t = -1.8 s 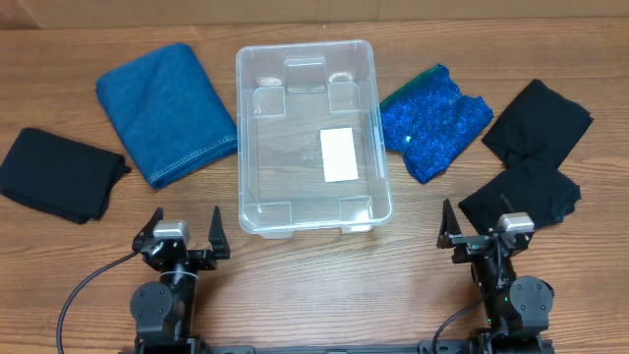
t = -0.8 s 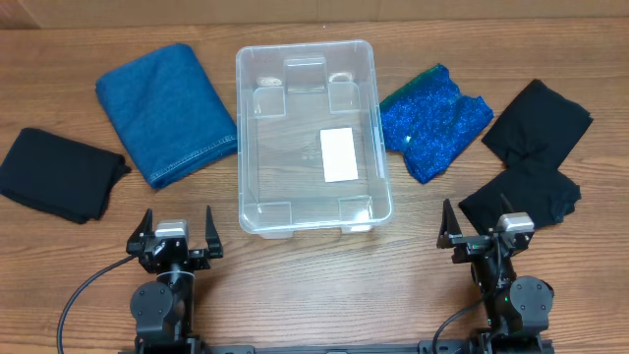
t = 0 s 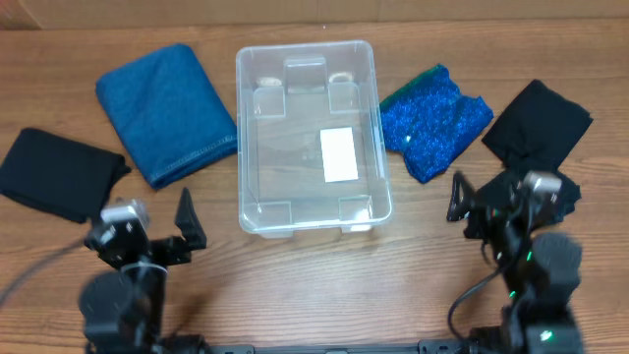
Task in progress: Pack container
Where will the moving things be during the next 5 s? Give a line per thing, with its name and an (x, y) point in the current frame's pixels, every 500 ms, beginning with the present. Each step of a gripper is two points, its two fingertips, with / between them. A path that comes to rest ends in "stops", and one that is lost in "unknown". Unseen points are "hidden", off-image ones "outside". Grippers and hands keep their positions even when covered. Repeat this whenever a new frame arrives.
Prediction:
blue sequined cloth: (433, 122) (433, 122) (433, 122) (427, 114) (328, 107) (307, 119) (312, 126) stops
black folded cloth: (520, 201) (520, 201) (520, 201) (520, 201) (520, 201) (520, 201) (520, 201) (520, 201) (511, 169) (488, 91) (304, 172)
robot's left gripper: (126, 202)/(186, 192) (134, 172)/(193, 160) (138, 173)/(197, 161) (138, 174)/(197, 162) (139, 175)/(197, 163) (139, 175)/(197, 163) (140, 178)/(198, 166) stops
robot's right gripper: (457, 179)/(508, 181) (453, 123)/(494, 139) (434, 137)/(465, 158) (447, 118)/(449, 119) (349, 94)/(351, 93) (301, 107)/(327, 82) (419, 52)/(483, 49) (545, 189)/(568, 232) (525, 207)/(525, 208) (494, 96)/(495, 96) (310, 167)/(310, 166)

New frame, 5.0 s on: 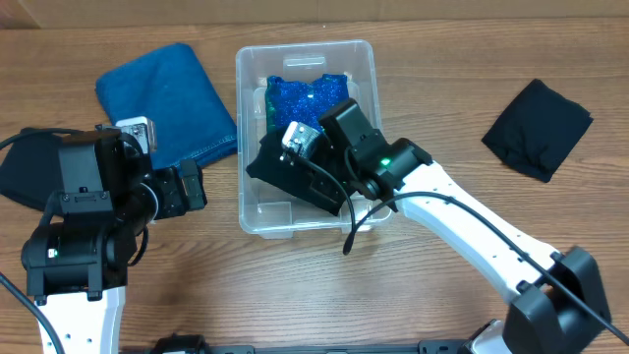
black folded cloth: (304, 172) (317, 180) stops
black folded cloth: (538, 129) (538, 129) (538, 129) (538, 129) (491, 129) (403, 129) (314, 130) (308, 177) (312, 183) stops
robot's right gripper: (310, 167)/(310, 166) (324, 184)/(328, 167) (410, 65)/(473, 58) (562, 121)/(597, 152) (551, 133)/(560, 142) (551, 87)/(551, 88) (336, 124)/(337, 123) (307, 201)/(307, 200) (327, 136)/(362, 100) (301, 169)/(301, 169) (321, 182)/(324, 181)

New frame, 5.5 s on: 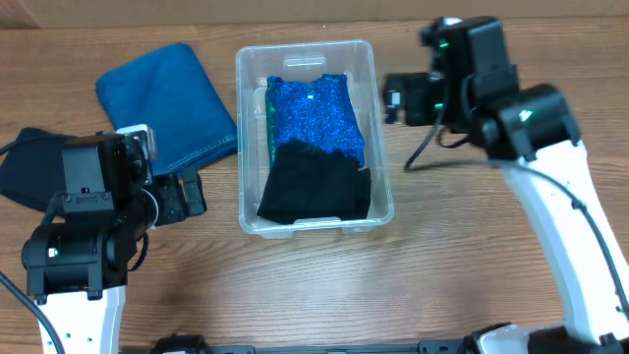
black rectangular folded cloth: (63, 174) (63, 174) (63, 174) (138, 160) (231, 142) (324, 124) (318, 119) (311, 113) (306, 116) stops
robot's left gripper: (140, 193)/(198, 179) (24, 220)/(43, 170) (52, 215)/(60, 173) (54, 169)/(55, 168) (229, 94)/(231, 94) (323, 125)/(325, 125) (286, 96)/(317, 105) (307, 63)/(333, 71) (299, 93)/(299, 93) (253, 89)/(302, 95) (306, 162)/(306, 162)
robot's right gripper: (387, 96)/(444, 89) (444, 129)/(496, 137) (443, 128)/(496, 136) (443, 135)/(496, 144) (441, 135)/(493, 144) stops

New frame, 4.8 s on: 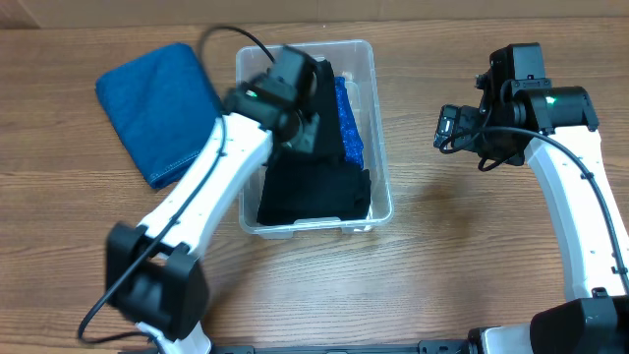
folded blue jeans: (167, 114) (167, 114) (167, 114) (173, 111) (174, 98) (215, 90) (326, 117) (329, 126) (325, 138) (319, 147) (318, 148)
robot's left gripper: (290, 128)/(299, 129) (304, 161)/(304, 161) (109, 106)/(162, 84) (113, 155)/(140, 124) (172, 123)/(173, 122) (225, 60)/(229, 60) (324, 107)/(327, 108) (340, 119)/(343, 120) (244, 107)/(298, 109) (283, 58)/(318, 77) (280, 110)/(308, 124)

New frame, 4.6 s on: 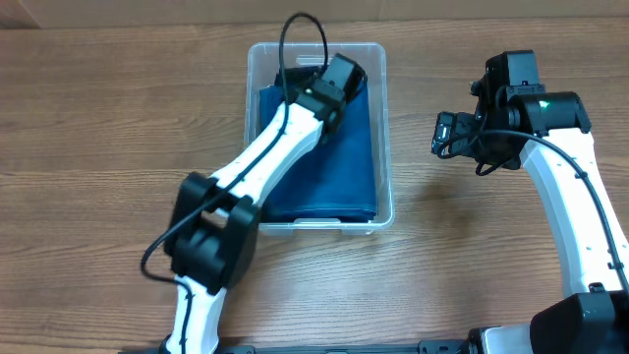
robot's left gripper: (290, 107)/(312, 122) (264, 106)/(305, 123) (165, 98)/(217, 83) (134, 189)/(194, 177) (140, 269)/(197, 253) (140, 269)/(197, 253) (140, 269)/(197, 253) (140, 269)/(197, 253) (155, 226)/(209, 220) (172, 206)/(225, 210) (172, 206)/(225, 210)
robot's right gripper: (437, 145)/(489, 152) (437, 145)/(489, 152) (396, 117)/(447, 107) (432, 189)/(490, 178) (440, 248)/(495, 238) (472, 221)/(535, 214) (445, 203)/(498, 198) stops

